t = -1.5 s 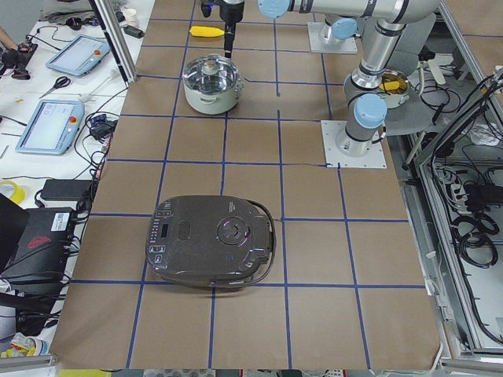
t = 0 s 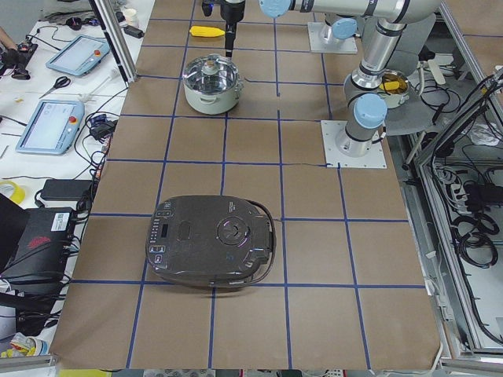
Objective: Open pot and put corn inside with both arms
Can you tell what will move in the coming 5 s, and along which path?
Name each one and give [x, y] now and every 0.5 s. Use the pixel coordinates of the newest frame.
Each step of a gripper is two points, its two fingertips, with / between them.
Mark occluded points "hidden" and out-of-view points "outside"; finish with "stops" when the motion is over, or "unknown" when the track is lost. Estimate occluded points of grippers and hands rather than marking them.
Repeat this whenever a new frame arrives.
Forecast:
glass pot lid: [211, 73] [211, 73] [211, 73] [211, 73] [211, 73] [211, 73] [211, 73] [211, 73] [211, 73] [205, 68] [196, 75]
robot's left gripper: [228, 59]/[230, 44] [230, 59]/[231, 44] [230, 59]/[232, 44] [230, 59]/[232, 43] [229, 61]/[230, 46] [217, 70]/[218, 55] [208, 76]/[208, 62] [208, 78]/[208, 64] [208, 76]/[209, 65] [207, 72]/[207, 64] [193, 66]/[194, 58]
robot's right gripper: [242, 2]/outside [242, 3]/outside [241, 3]/outside [234, 4]/outside [223, 10]/outside [211, 23]/[213, 12] [203, 32]/[206, 21] [201, 40]/[204, 30] [203, 42]/[205, 33] [201, 40]/[203, 36] [195, 34]/[196, 30]

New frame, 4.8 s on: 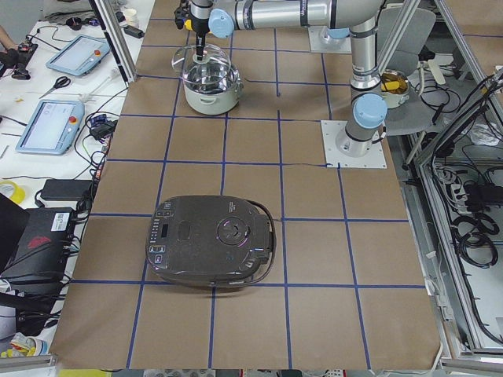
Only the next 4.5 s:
glass pot lid: [201, 64] [188, 90] [197, 132] [205, 147] [213, 155] [220, 163] stops
yellow corn cob: [203, 25] hidden [201, 40] [204, 54] [208, 72] [212, 88] stops
robot's left gripper: [200, 64]/[201, 56] [185, 87]/[186, 79] [193, 130]/[195, 121] [209, 153]/[211, 144] [218, 162]/[219, 153] [215, 155]/[217, 139] [214, 104]/[216, 88] [226, 61]/[227, 47] [233, 56]/[235, 41] [230, 56]/[232, 41]
robot's right gripper: [198, 37]/[200, 32] [190, 31]/[190, 27] [194, 44]/[194, 39] [204, 73]/[204, 69] [211, 81]/[209, 72] [205, 56]/[205, 48] [200, 21]/[203, 15] [214, 1]/outside outside outside

